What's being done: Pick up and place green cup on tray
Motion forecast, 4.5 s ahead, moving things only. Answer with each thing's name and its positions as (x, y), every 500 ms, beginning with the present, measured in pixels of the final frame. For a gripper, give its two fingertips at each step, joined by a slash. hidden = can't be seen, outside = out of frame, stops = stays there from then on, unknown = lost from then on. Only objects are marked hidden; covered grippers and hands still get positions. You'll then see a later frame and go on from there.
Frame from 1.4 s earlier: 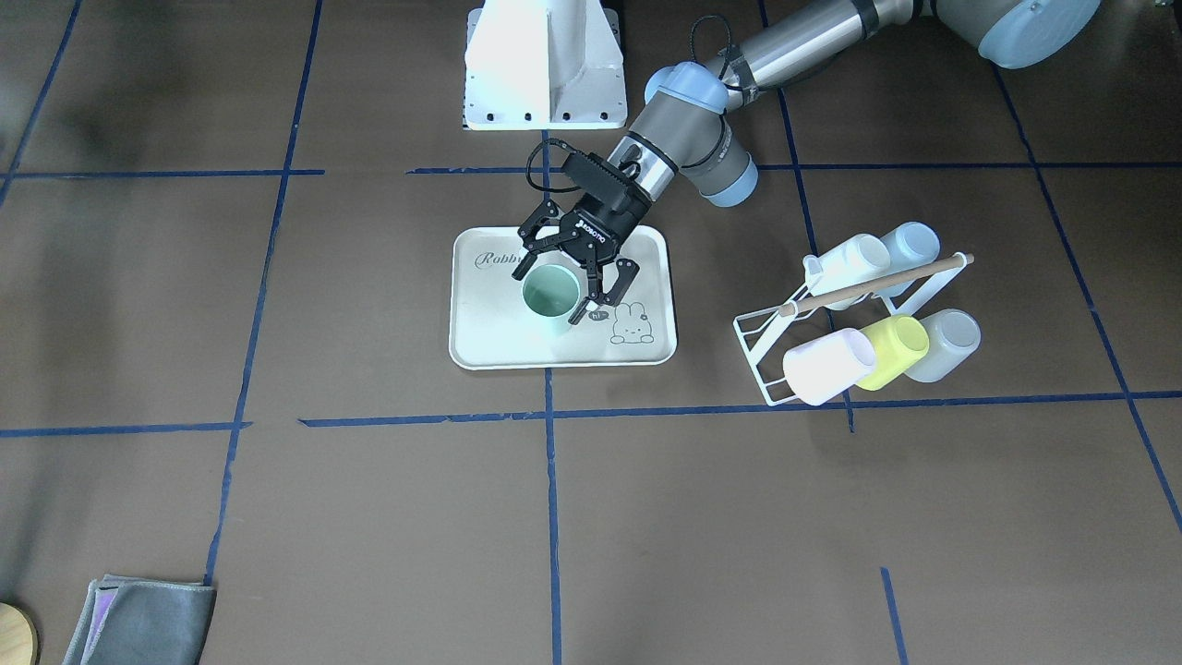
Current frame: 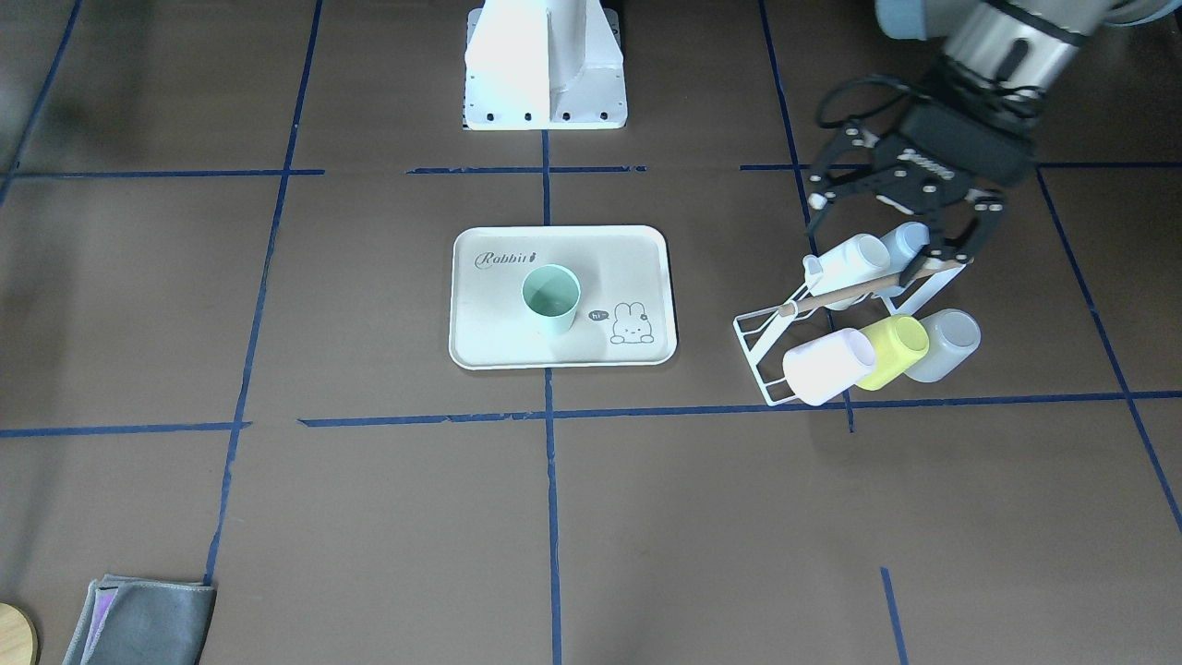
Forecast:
black two-finger gripper: (811, 229)/(905, 281) (974, 237)/(1043, 288) (1138, 246)/(1180, 296) outside outside outside outside outside outside outside

